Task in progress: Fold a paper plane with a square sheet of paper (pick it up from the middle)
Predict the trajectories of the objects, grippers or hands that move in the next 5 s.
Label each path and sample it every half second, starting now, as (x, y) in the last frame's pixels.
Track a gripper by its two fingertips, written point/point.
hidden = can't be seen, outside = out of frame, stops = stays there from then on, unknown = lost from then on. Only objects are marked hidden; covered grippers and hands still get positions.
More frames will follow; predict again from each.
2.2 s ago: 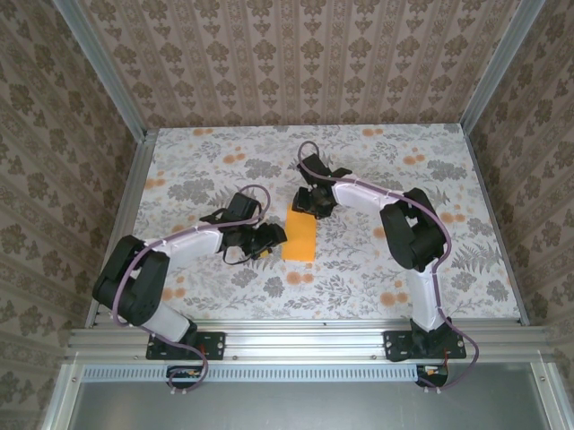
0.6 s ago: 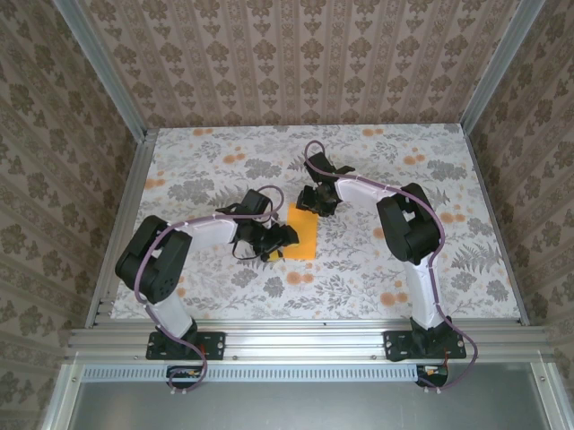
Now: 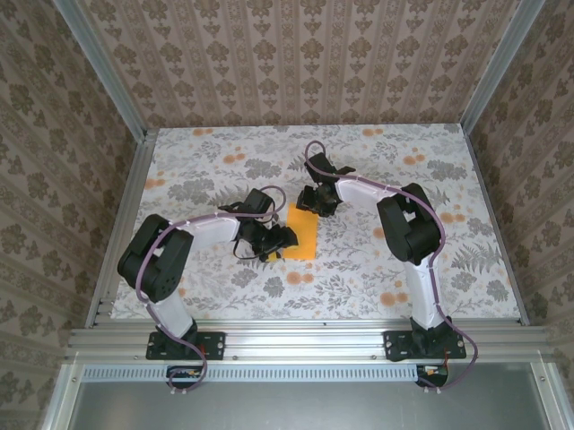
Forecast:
robot's left gripper: (279, 256)/(295, 247) (284, 254)/(297, 246) (280, 256)/(293, 250) (282, 255)/(292, 250) (286, 255)/(295, 250) (283, 255)/(293, 250) (284, 256)/(292, 250) (283, 253)/(288, 249) (284, 250)/(291, 243) (286, 251)/(290, 248) (282, 244)/(282, 243)

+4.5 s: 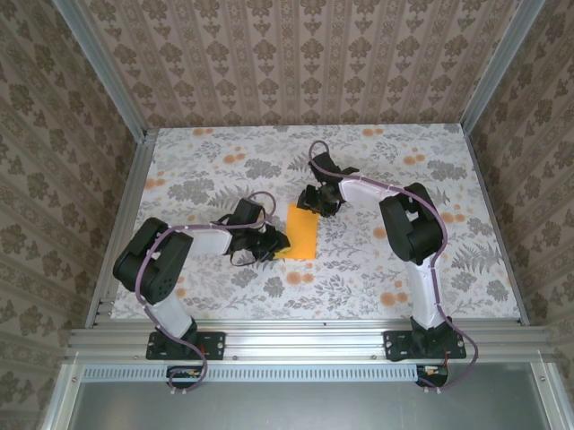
robot's left gripper: (286, 251)/(290, 248) (282, 244)/(282, 244) (280, 242)/(280, 242) (285, 242)/(288, 240) (293, 235)/(298, 232) (298, 231)/(306, 226) (299, 229)/(308, 223) (301, 231)/(307, 227) stops
robot's right gripper: (302, 208)/(314, 213) (305, 211)/(314, 215) (299, 224)/(303, 225) (306, 230)/(310, 231) (309, 233)/(312, 234) (308, 232)/(312, 234) (309, 230)/(313, 233) (311, 231)/(314, 233) (313, 230)/(317, 233) (309, 235)/(314, 238) (307, 237)/(313, 239)

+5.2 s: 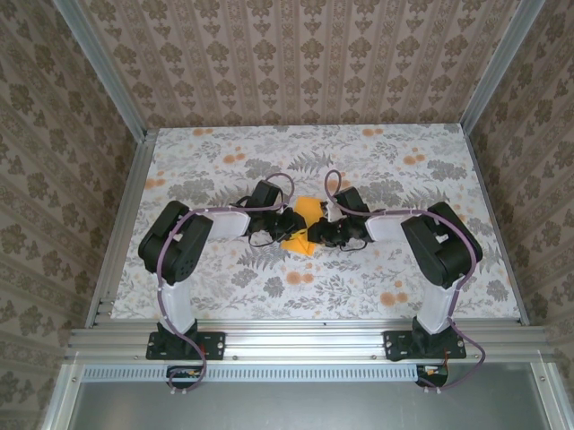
robot's left gripper: (303, 232)/(306, 229) (303, 232)/(306, 229) (297, 230)/(306, 222) (293, 238)/(299, 233) (292, 243)/(296, 239) stops
robot's right gripper: (306, 239)/(310, 241) (307, 237)/(309, 238) (312, 238)/(312, 238) (315, 237)/(315, 237) (317, 236)/(318, 236) (320, 235)/(320, 235) stops

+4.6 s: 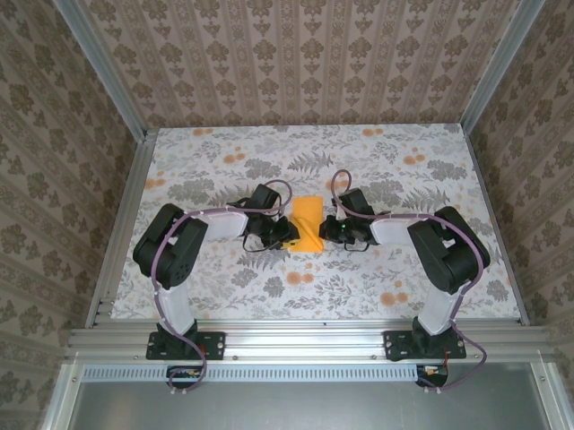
robot's left gripper: (293, 243)/(297, 240) (294, 241)/(299, 238) (307, 218)/(311, 215) (307, 222)/(310, 219) (307, 225)/(310, 222) (308, 225)/(311, 223) (307, 226)/(310, 223) (307, 226)/(310, 223) (307, 225)/(310, 223) (307, 225)/(310, 223) (307, 219)/(314, 214)

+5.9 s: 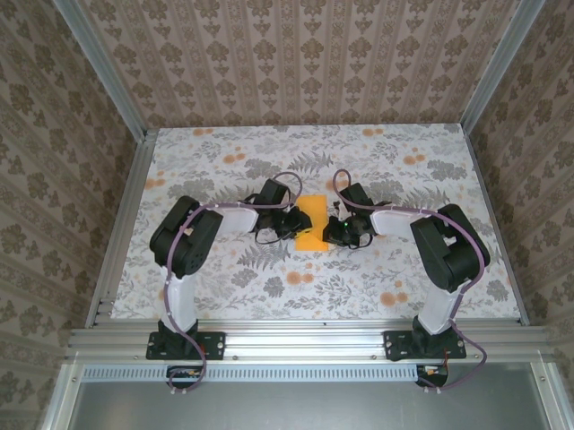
robot's left gripper: (307, 231)/(311, 228) (307, 232)/(310, 230) (307, 231)/(309, 230) (307, 232)/(309, 230) (307, 232)/(309, 231) (307, 232)/(309, 230) (307, 232)/(309, 230) (309, 231)/(314, 227) (319, 234)/(321, 233) (319, 239)/(321, 238) (311, 231)/(313, 230)
robot's right gripper: (324, 240)/(326, 241) (325, 229)/(331, 231) (313, 236)/(316, 236) (320, 243)/(322, 243) (333, 249)/(335, 250) (315, 234)/(317, 235) (323, 245)/(325, 246) stops

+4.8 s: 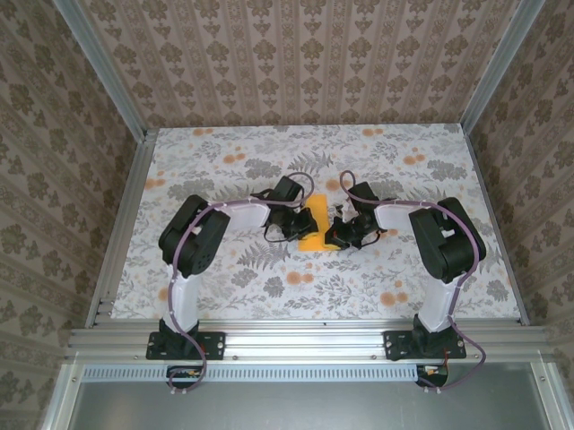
robot's left gripper: (314, 234)/(315, 233) (306, 228)/(309, 226) (299, 222)/(301, 221) (301, 221)/(304, 220) (314, 234)/(316, 234) (321, 236)/(323, 235) (317, 235)/(319, 235) (303, 223)/(305, 222) stops
robot's right gripper: (325, 246)/(325, 246) (326, 246)/(326, 246) (326, 246)/(326, 247) (326, 247)/(326, 247) (326, 247)/(327, 247) (327, 247)/(327, 247) (327, 248)/(327, 248) (327, 248)/(327, 248) (328, 244)/(328, 244) (313, 238)/(313, 238) (329, 247)/(329, 247)

